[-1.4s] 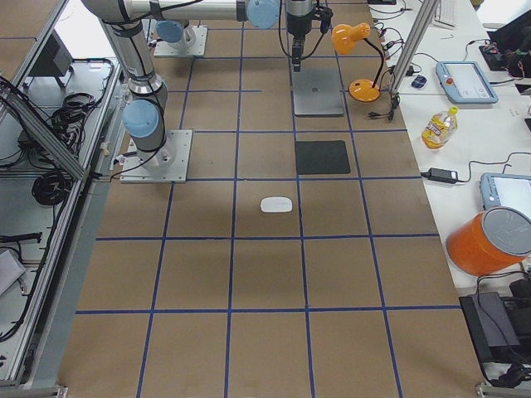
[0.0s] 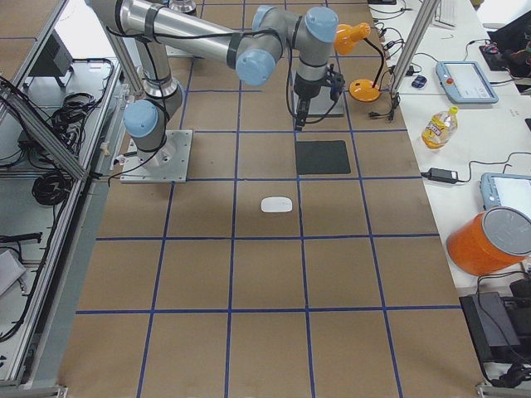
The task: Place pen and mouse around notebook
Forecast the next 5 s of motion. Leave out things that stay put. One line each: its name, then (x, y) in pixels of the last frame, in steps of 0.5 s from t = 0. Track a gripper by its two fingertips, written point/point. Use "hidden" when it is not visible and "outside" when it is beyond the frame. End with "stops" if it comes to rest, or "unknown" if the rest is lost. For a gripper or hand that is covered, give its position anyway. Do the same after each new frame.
white computer mouse: (276, 205) (276, 205) (276, 205) (276, 205) (276, 205) (281, 201) (307, 179) (328, 159) stops
pink pen: hidden hidden hidden (269, 12) (269, 12) (268, 11) (267, 13) (267, 22) (268, 37) (269, 52) (269, 65)
left gripper: outside outside outside (270, 10)/(270, 15) (270, 10)/(270, 15) (269, 9)/(269, 14) (268, 11)/(269, 15) (267, 20)/(270, 23) (267, 35)/(271, 37) (268, 50)/(272, 51) (268, 62)/(273, 64)
right gripper: (298, 131)/(299, 122) (293, 161)/(293, 151) (288, 191)/(288, 179) (284, 213)/(284, 200) (281, 214)/(281, 200) (284, 211)/(284, 198) (311, 186)/(310, 174) (333, 164)/(332, 152) (333, 158)/(333, 147) (331, 146)/(331, 136) (324, 123)/(324, 113)

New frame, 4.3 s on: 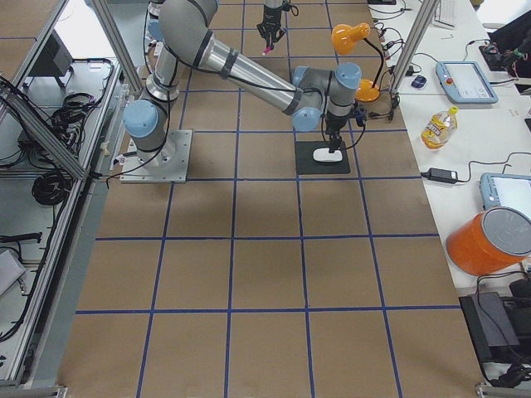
pink pen: (269, 48) (269, 61) (269, 74) (269, 84) (268, 87) stops
left gripper: (268, 46)/(272, 47) (268, 58)/(273, 60) (267, 71)/(273, 72) (267, 79)/(275, 80) (265, 72)/(279, 74) (264, 65)/(283, 69) outside outside outside outside outside
right gripper: (333, 153)/(334, 143) (326, 130)/(327, 120) (319, 107)/(319, 97) (313, 89)/(314, 79) (312, 86)/(314, 76) stops

